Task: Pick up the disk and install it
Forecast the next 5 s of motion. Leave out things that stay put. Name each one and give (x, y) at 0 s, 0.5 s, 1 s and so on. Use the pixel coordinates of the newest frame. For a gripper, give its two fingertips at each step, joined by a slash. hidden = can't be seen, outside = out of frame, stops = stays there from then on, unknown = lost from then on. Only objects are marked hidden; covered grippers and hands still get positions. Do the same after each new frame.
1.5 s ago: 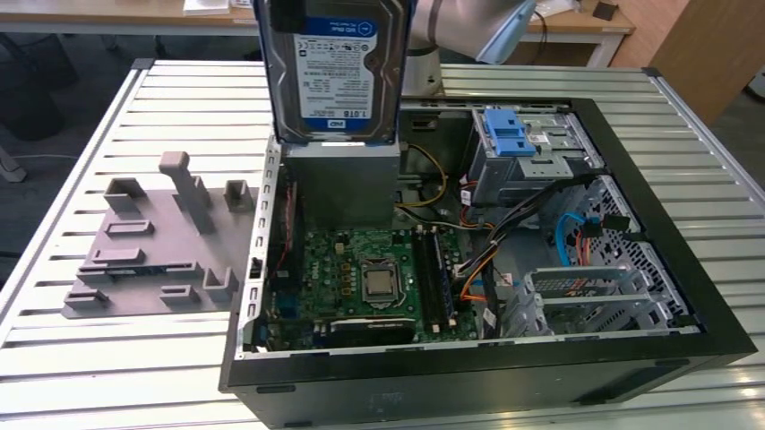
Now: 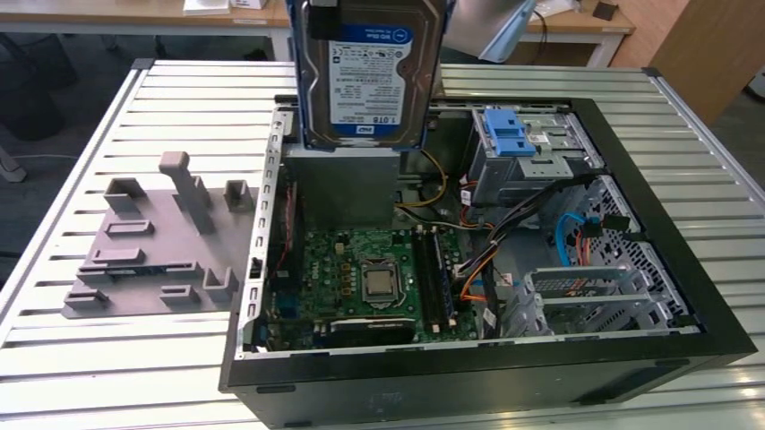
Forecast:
hard disk in blue caddy: (368, 63) (379, 65) (390, 67) (401, 69) (411, 72) (419, 76) (431, 81) (446, 86) (460, 91) (474, 97) (482, 107)
gripper: (327, 22)/(326, 41) (337, 24)/(337, 43) (348, 26)/(349, 44) (363, 28)/(365, 46) (366, 33)/(367, 53) (368, 38)/(369, 58) (383, 42)/(385, 62) (402, 48)/(405, 68) (418, 55)/(423, 76) (428, 65)/(433, 87) (435, 75)/(441, 98)

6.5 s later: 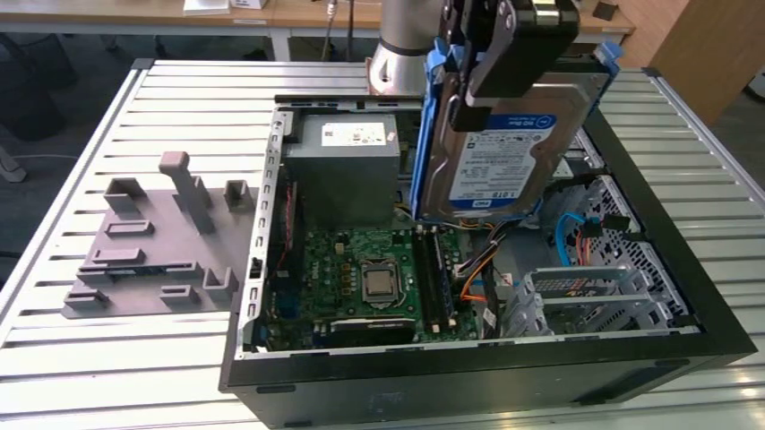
hard disk in blue caddy: (506, 135) (518, 146) (530, 156) (535, 164) (541, 172) (550, 177) (559, 179) (565, 180) (570, 183) (573, 189) (575, 193)
gripper: (457, 102)/(465, 127) (467, 114)/(476, 141) (479, 125)/(488, 152) (486, 137)/(496, 166) (489, 146)/(499, 175) (497, 148)/(507, 177) (508, 149)/(519, 178) (514, 148)/(525, 177) (520, 152)/(532, 181) (524, 161)/(535, 190) (524, 168)/(536, 197)

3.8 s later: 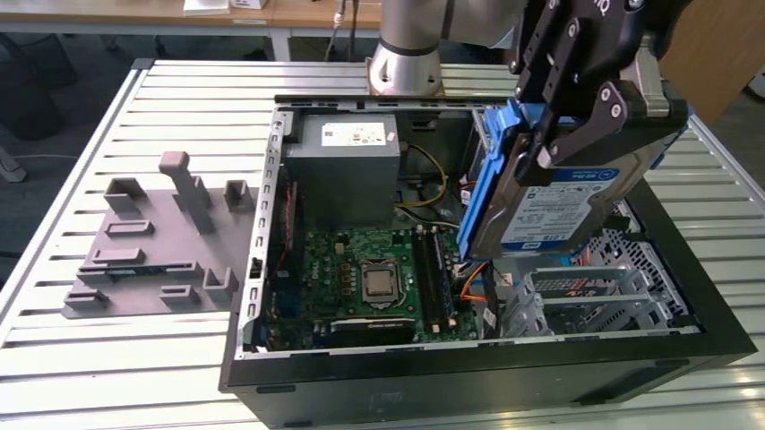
hard disk in blue caddy: (569, 180) (572, 186) (574, 192) (576, 195) (581, 198) (587, 199) (593, 200) (600, 203) (606, 208) (610, 214) (621, 214)
gripper: (517, 150)/(528, 179) (524, 157)/(536, 186) (524, 167)/(535, 196) (526, 169)/(537, 198) (531, 170)/(542, 199) (538, 171)/(549, 200) (544, 172)/(556, 201) (552, 175)/(564, 204) (557, 181)/(569, 210) (561, 185)/(574, 215) (574, 186)/(587, 215)

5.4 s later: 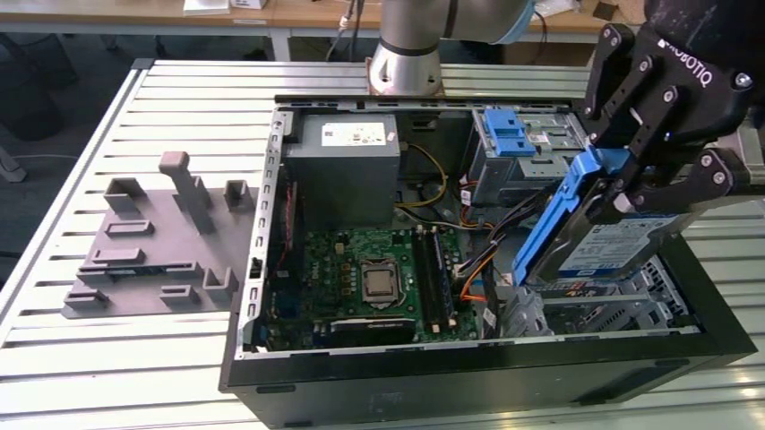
hard disk in blue caddy: (631, 215) (638, 216) (644, 216) (648, 218) (650, 221) (652, 224) (655, 227) (652, 230) (649, 234) (623, 256) (603, 273)
gripper: (584, 186)/(598, 216) (593, 188)/(608, 217) (602, 189)/(617, 218) (605, 192)/(620, 222) (609, 196)/(625, 225) (613, 198)/(628, 227) (613, 200)/(629, 229) (612, 204)/(627, 233) (609, 208)/(624, 237) (606, 211)/(621, 239) (601, 212)/(620, 248)

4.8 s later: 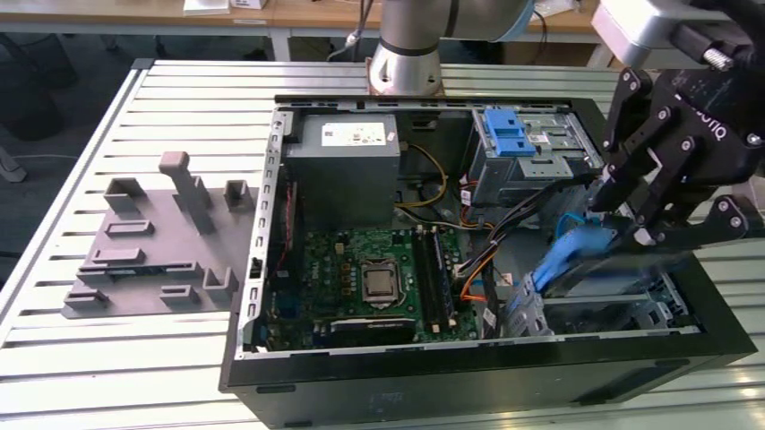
hard disk in blue caddy: (607, 269) (597, 279) (586, 290) (577, 299) stops
gripper: (604, 213)/(620, 243) (598, 216)/(616, 252) (596, 230)/(606, 251) (597, 243)/(598, 246) (595, 248)/(595, 248) (593, 250)/(594, 250) (594, 251)/(594, 252) (603, 250)/(603, 251) (608, 247)/(609, 248) (614, 244)/(614, 245) (617, 245)/(617, 245)

